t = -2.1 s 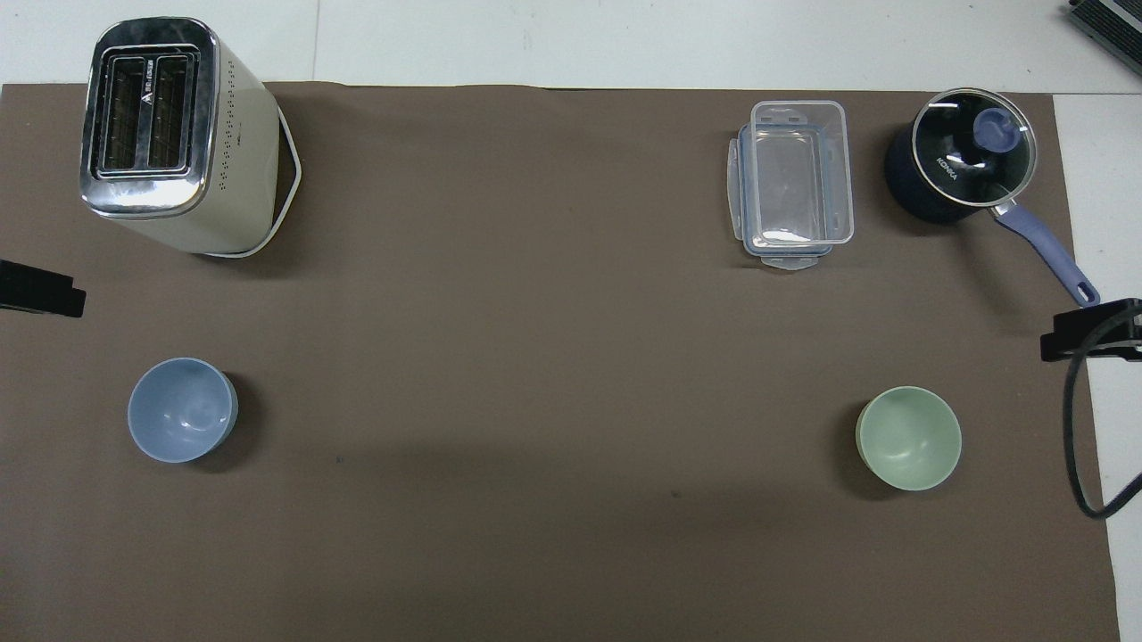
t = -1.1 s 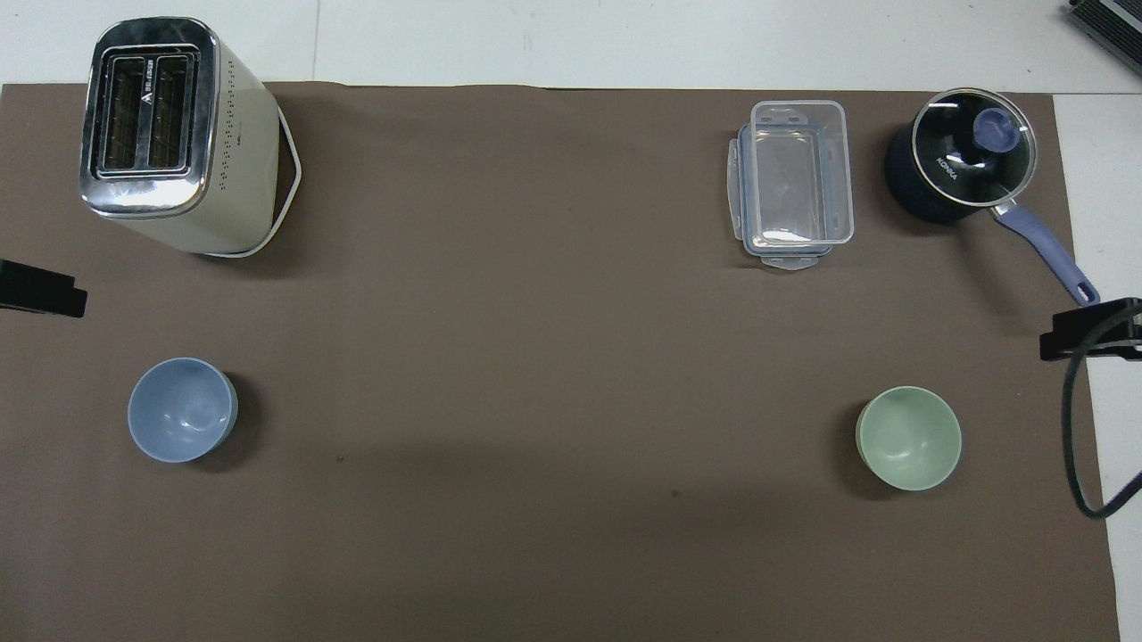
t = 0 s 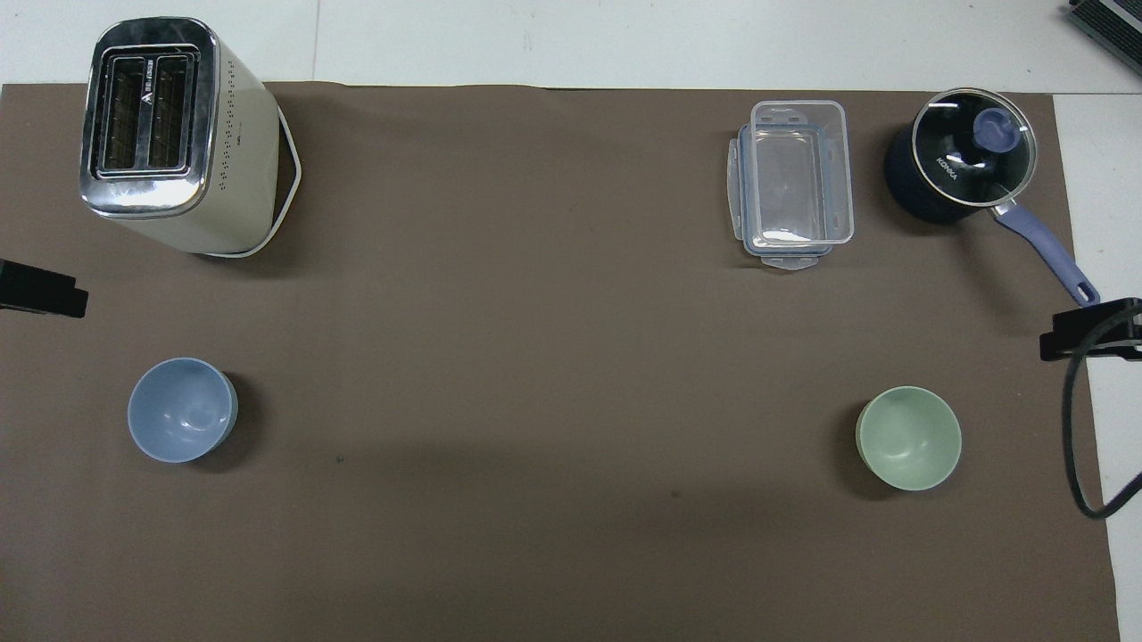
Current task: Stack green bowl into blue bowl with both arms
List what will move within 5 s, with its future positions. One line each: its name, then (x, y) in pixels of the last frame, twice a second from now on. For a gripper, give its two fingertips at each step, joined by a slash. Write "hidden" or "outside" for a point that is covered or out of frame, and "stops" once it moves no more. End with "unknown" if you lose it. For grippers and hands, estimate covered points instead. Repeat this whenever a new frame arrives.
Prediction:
blue bowl: (182, 410) (182, 410) (182, 410) (182, 410) (182, 410) (182, 410) (182, 410) (182, 410) (188, 407) (197, 401) (283, 394)
robot's left gripper: (71, 300)/outside (71, 301)/outside (63, 301)/outside (54, 318)/outside (56, 344)/outside (101, 369)/(38, 362) (128, 387)/(77, 382) (157, 400)/(121, 398) (149, 401)/(146, 401) (168, 391)/(166, 391) (293, 382)/(290, 382)

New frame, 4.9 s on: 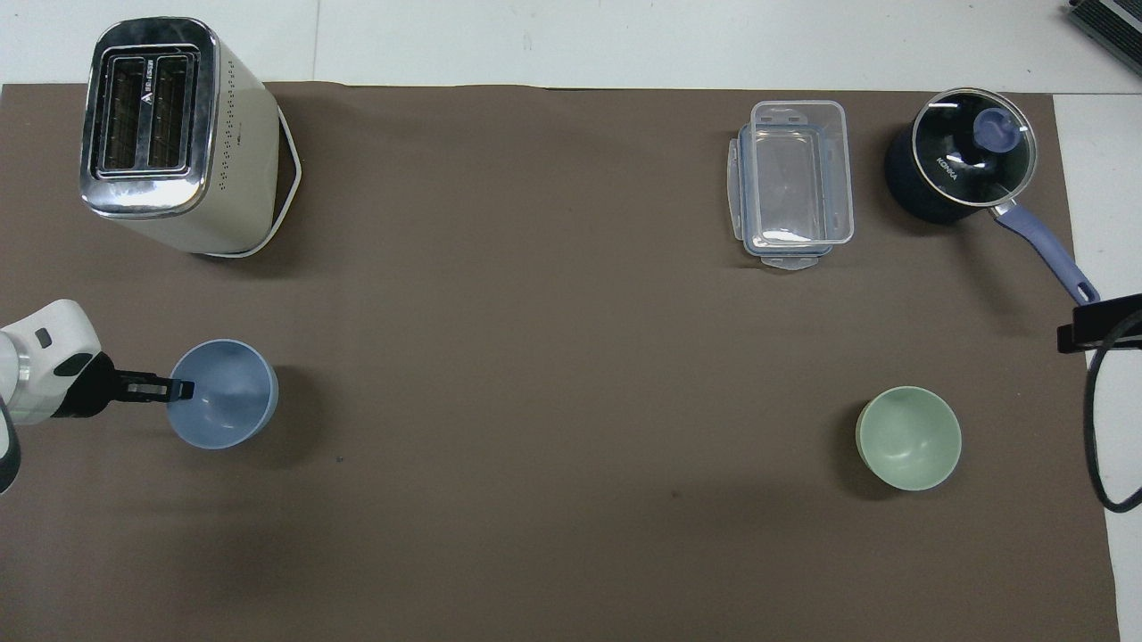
blue bowl: (223, 394) (450, 394) (541, 412) (550, 415) stops
green bowl: (908, 439) (908, 439) (908, 439) (908, 439) (908, 439) (908, 439) (908, 439) (908, 439) (911, 428) (911, 403) (868, 379)
robot's left gripper: (246, 380)/(243, 380) (417, 395)/(414, 395) (501, 412)/(498, 412) (511, 414)/(508, 415) (522, 415)/(503, 417) (520, 383)/(454, 386) (375, 325)/(295, 323) (202, 263)/(105, 263) (108, 266)/(4, 264) (110, 279)/(6, 275) (109, 288)/(5, 284)
robot's right gripper: outside/(1069, 339) outside/(1069, 339) outside/(1083, 340) outside/(1077, 351) (1074, 374)/(993, 375) (1006, 408)/(938, 412) (989, 423)/(925, 429) (971, 428)/(934, 431) (952, 427)/(949, 427) (958, 389)/(954, 389) (867, 370)/(863, 370)

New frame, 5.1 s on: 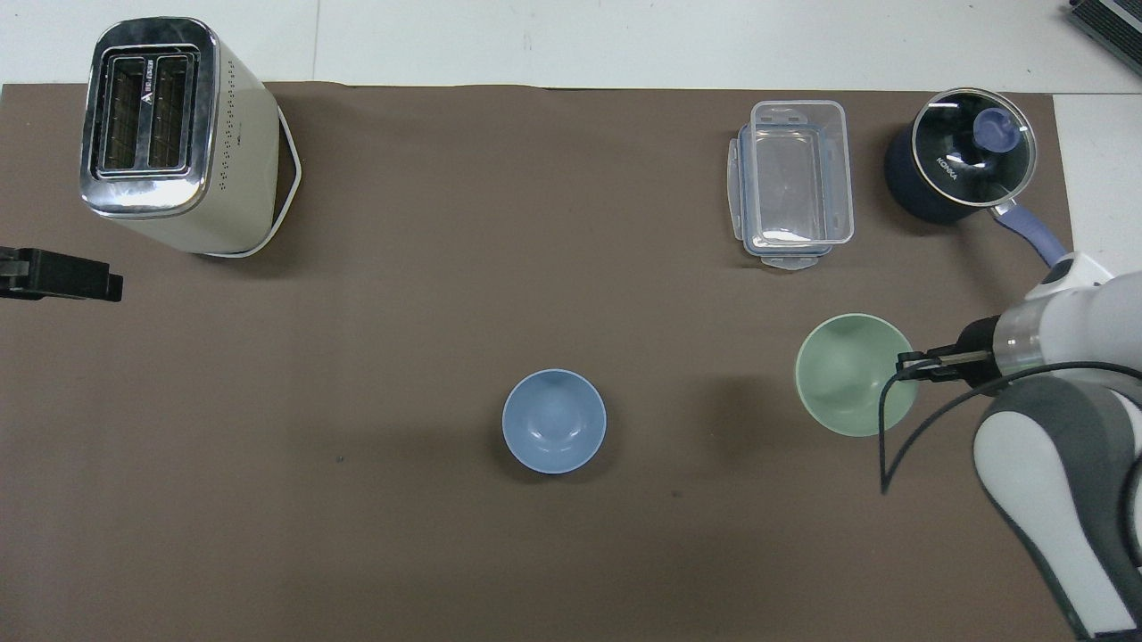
green bowl: (856, 374) (712, 372) (577, 395) (559, 406) (554, 414) stops
robot's right gripper: (838, 371)/(835, 371) (689, 385)/(686, 385) (626, 402)/(623, 401) (614, 417)/(610, 417) (611, 422)/(607, 421) (607, 422)/(604, 422) (618, 422)/(594, 420) (678, 366)/(611, 352) (798, 342)/(724, 328) (978, 361)/(895, 346) (1103, 329)/(1005, 310)

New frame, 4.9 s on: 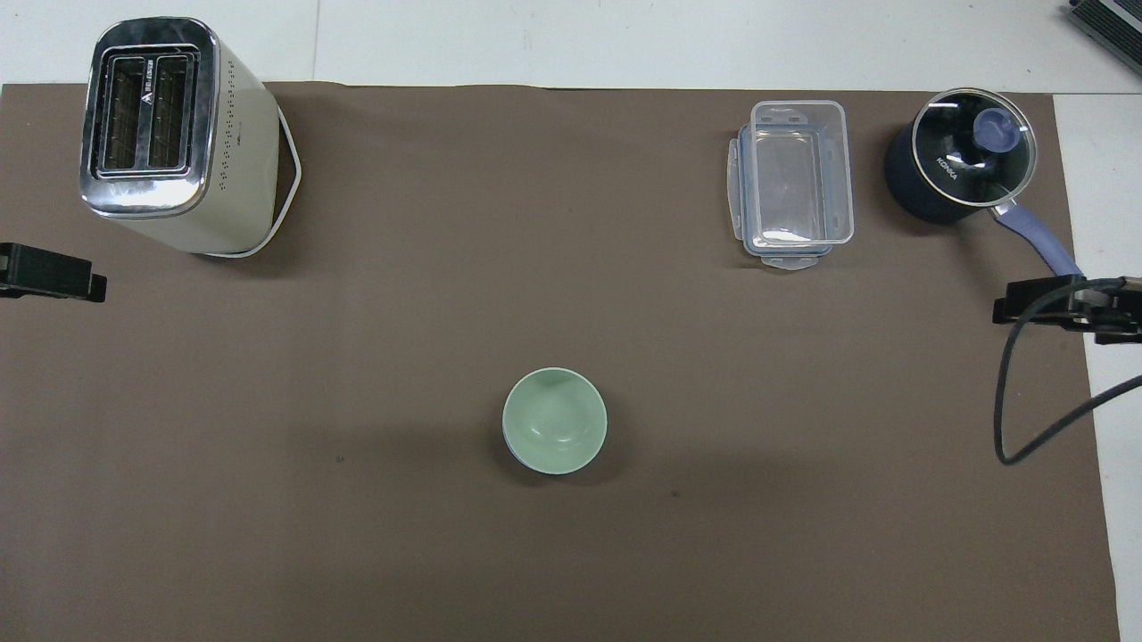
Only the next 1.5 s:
robot's right gripper: (1094, 331)/(997, 313) outside/(1104, 348) outside/(1081, 346) outside/(1063, 339)

